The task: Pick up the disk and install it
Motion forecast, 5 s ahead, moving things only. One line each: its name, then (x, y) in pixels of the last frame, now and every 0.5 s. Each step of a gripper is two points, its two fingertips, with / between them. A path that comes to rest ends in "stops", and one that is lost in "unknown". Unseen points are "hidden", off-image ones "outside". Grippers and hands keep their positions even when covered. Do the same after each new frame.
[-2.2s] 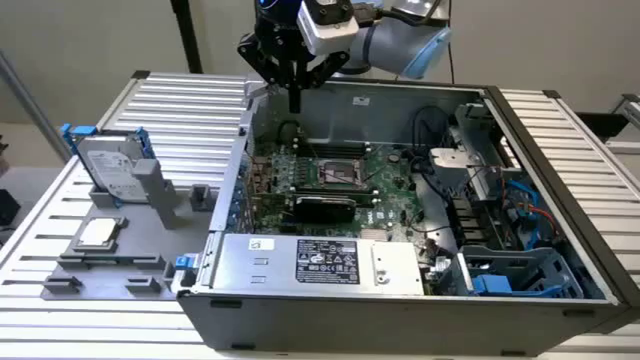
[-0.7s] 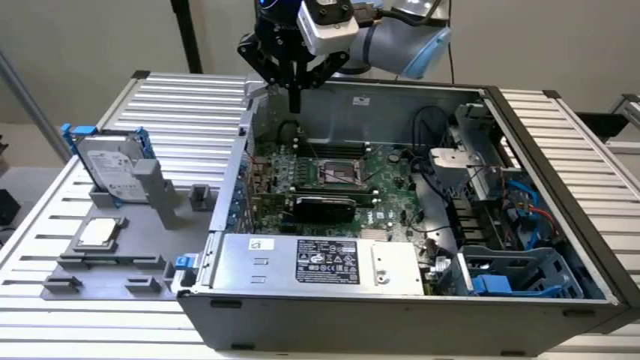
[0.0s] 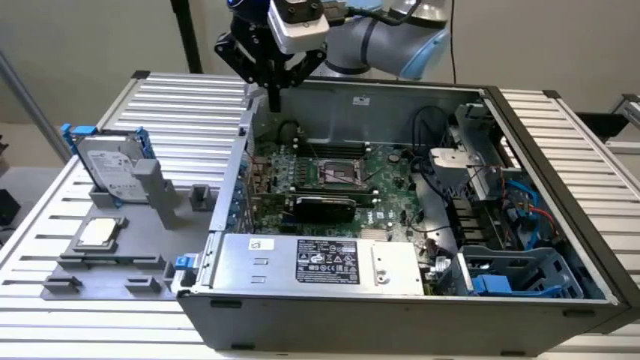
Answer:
gripper: (298, 114)/(298, 114) (280, 113)/(280, 113) (262, 112)/(262, 112) (244, 111)/(244, 111) (226, 109)/(226, 109) (208, 106)/(208, 106) (190, 105)/(190, 105) (172, 104)/(172, 104) (153, 104)/(153, 104) (134, 104)/(134, 104) (115, 105)/(115, 105)

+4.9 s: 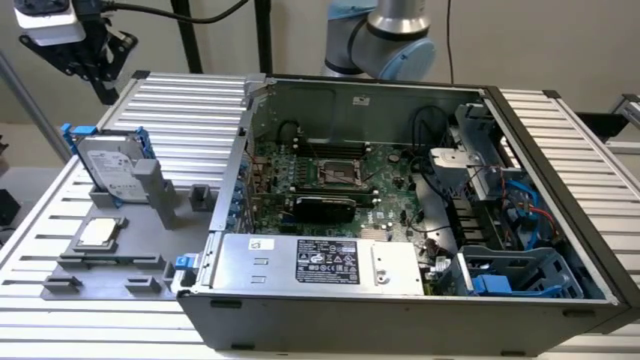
gripper: (119, 105)/(119, 105) (100, 106)/(100, 106) (82, 108)/(82, 108) (72, 111)/(72, 111) (71, 113)/(71, 113) (71, 113)/(71, 113) (71, 113)/(71, 113) (71, 113)/(71, 113) (76, 113)/(76, 113) stops

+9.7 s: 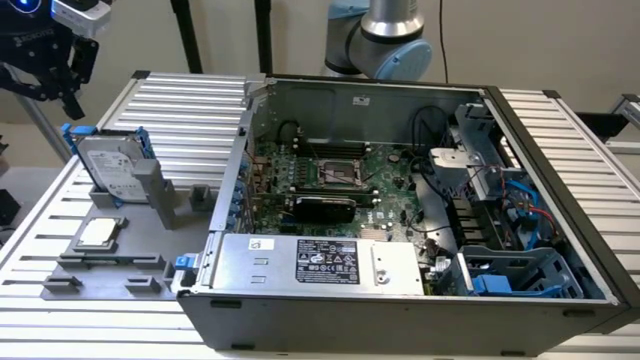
gripper: (79, 121)/(79, 121) (80, 121)/(80, 121) (80, 122)/(80, 122) (80, 123)/(80, 123) (81, 123)/(81, 123) (81, 124)/(81, 124) (82, 125)/(82, 125) (82, 125)/(82, 125) (88, 95)/(67, 137) (88, 98)/(66, 140) (89, 103)/(68, 145)

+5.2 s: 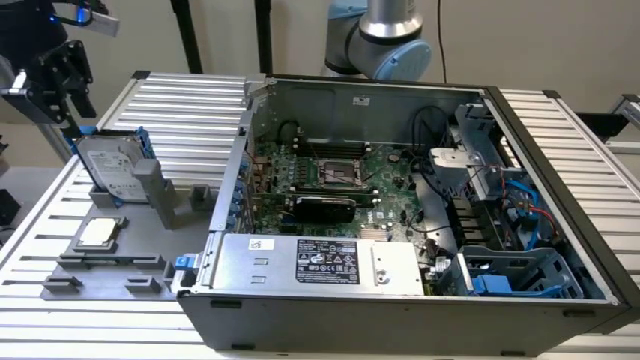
gripper: (90, 104)/(69, 147) (92, 110)/(72, 152) (94, 116)/(75, 159) (96, 122)/(78, 165) (99, 125)/(80, 168) stops

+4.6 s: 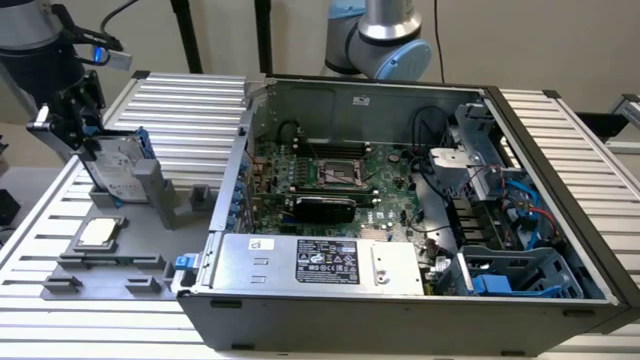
gripper: (101, 128)/(83, 171) (101, 129)/(84, 172) (96, 156)/(96, 156) (96, 156)/(96, 156) (96, 158)/(96, 158) (94, 161)/(94, 161) (94, 161)/(94, 161) (94, 161)/(94, 161) (94, 161)/(94, 161) (94, 161)/(94, 161) (91, 154)/(91, 154)

